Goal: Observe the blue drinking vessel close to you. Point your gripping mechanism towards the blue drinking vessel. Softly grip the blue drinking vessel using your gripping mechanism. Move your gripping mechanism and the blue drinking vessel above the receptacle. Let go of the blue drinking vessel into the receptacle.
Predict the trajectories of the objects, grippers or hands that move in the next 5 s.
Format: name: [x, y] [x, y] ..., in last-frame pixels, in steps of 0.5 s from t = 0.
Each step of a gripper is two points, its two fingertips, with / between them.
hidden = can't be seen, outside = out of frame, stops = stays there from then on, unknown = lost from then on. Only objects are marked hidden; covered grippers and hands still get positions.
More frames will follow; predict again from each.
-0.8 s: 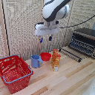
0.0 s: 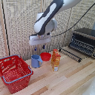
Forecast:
blue mug: [36, 61] [36, 61] [36, 61] [36, 61] [37, 60] [35, 57] [30, 51] [25, 45] [21, 46] [17, 58] [14, 70]
gripper: [44, 48]/[36, 49] [45, 55]/[38, 57] [46, 57]/[39, 59] [45, 59]/[38, 60] [42, 60]/[40, 60] [41, 56]/[40, 56] [40, 45]/[40, 45] [33, 39]/[32, 39] [23, 43]/[22, 43] [16, 58]/[15, 58] [16, 69]/[15, 69]

